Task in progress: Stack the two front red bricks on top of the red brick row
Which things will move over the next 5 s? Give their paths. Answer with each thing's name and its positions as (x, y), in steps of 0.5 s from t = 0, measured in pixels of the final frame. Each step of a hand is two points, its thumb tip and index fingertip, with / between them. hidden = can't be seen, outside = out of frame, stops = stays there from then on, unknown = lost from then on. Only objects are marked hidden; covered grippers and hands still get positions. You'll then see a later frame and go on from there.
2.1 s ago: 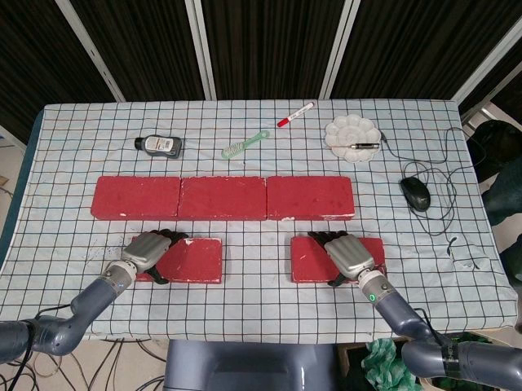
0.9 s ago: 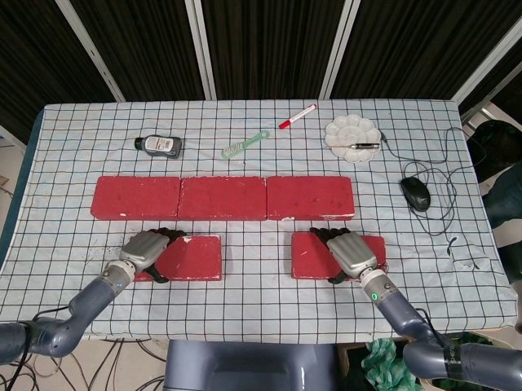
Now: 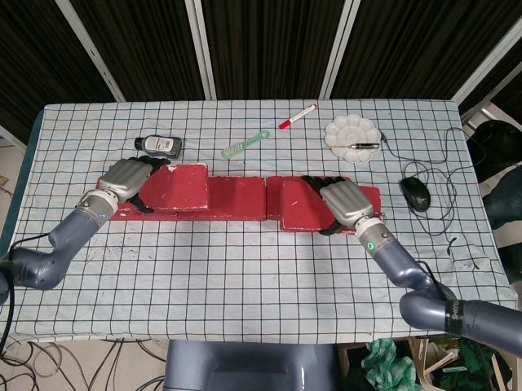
red brick: (161, 188) (166, 183) (174, 189) (174, 190) (171, 189) (173, 190) (179, 190) (182, 191) (180, 191) (178, 191) (176, 191)
red brick: (331, 207) (303, 194) (287, 188) (278, 193) (274, 193) stops
left robot hand: (153, 211)/(170, 162) (161, 205)/(177, 159) (169, 209)/(185, 165) (169, 211)/(186, 167) (166, 209)/(183, 165) (167, 211)/(185, 166) (173, 210)/(191, 167) (175, 211)/(194, 168) (173, 211)/(193, 168) (170, 211)/(191, 167) (169, 210)/(189, 166)
right robot hand: (319, 232)/(302, 177) (292, 217)/(274, 165) (277, 209)/(259, 160) (266, 214)/(249, 165) (263, 214)/(244, 166) stops

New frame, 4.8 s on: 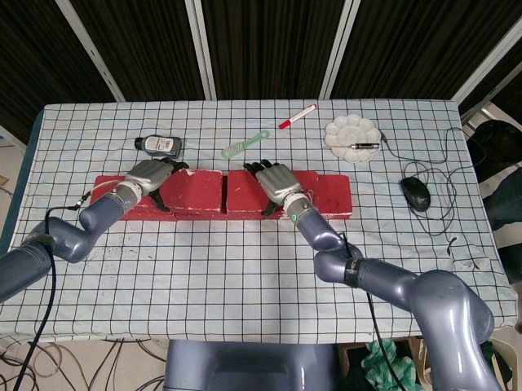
left robot hand: (169, 210)/(189, 166) (170, 209)/(189, 165) (166, 205)/(186, 160) (150, 205)/(168, 157) (111, 225)/(130, 176) (100, 232)/(119, 187) (104, 237)/(122, 194) (114, 238)/(128, 193) (117, 237)/(131, 192) stops
right robot hand: (261, 214)/(243, 165) (263, 214)/(245, 165) (264, 216)/(246, 164) (265, 216)/(247, 165) (279, 206)/(262, 153) (299, 207)/(285, 151) (308, 205)/(296, 151) (312, 204)/(302, 149) (314, 204)/(303, 148) (317, 203)/(307, 148) (318, 204)/(308, 149)

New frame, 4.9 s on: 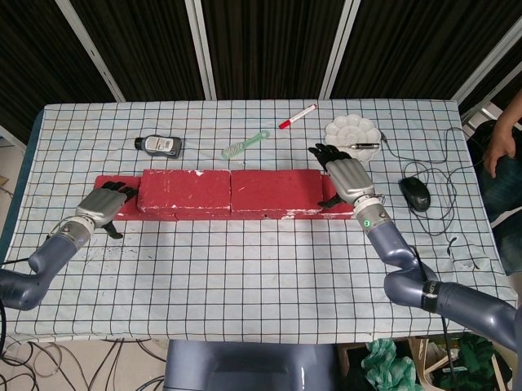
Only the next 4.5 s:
left robot hand: (122, 236)/(138, 192) (106, 233)/(122, 187) (66, 238)/(86, 191) (64, 248)/(82, 199) (65, 255)/(81, 206) (75, 253)/(89, 204) (78, 253)/(93, 205) (75, 255)/(91, 205) (62, 264)/(69, 206) (37, 298)/(35, 237)
right robot hand: (318, 204)/(308, 149) (318, 204)/(308, 150) (321, 204)/(312, 150) (328, 203)/(320, 149) (334, 202)/(328, 147) (337, 202)/(330, 147) (338, 202)/(333, 148) (341, 203)/(336, 148) (370, 214)/(369, 156) (418, 278)/(424, 221)

